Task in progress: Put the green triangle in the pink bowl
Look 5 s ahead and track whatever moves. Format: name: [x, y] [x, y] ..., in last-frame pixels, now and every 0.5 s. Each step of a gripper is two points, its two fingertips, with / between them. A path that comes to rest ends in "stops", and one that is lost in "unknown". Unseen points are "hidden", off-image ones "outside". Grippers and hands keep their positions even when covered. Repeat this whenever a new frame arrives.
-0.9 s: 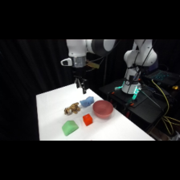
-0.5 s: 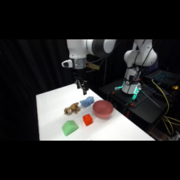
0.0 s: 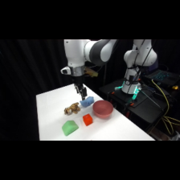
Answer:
green triangular block: [70, 128] [70, 128] [70, 128] [70, 128] [70, 128] [70, 128] [67, 126] [64, 124] [65, 119] [72, 109] [78, 100]
black robot gripper: [84, 100]/[78, 93] [82, 114]/[77, 107] [76, 123]/[72, 116] [70, 126]/[67, 120] [71, 128]/[68, 121] [73, 129]/[70, 123] [72, 128]/[68, 121] [70, 126]/[67, 120] [72, 121]/[68, 116] [79, 112]/[75, 106] [85, 102]/[82, 97]

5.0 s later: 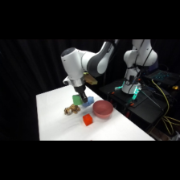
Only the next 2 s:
green triangular block: [78, 100] [91, 96] [98, 96] [100, 97] [100, 97]
black robot gripper: [85, 102]/[82, 97] [98, 99]/[94, 95] [106, 99]/[100, 95] [108, 99]/[102, 95] [109, 100]/[101, 94]

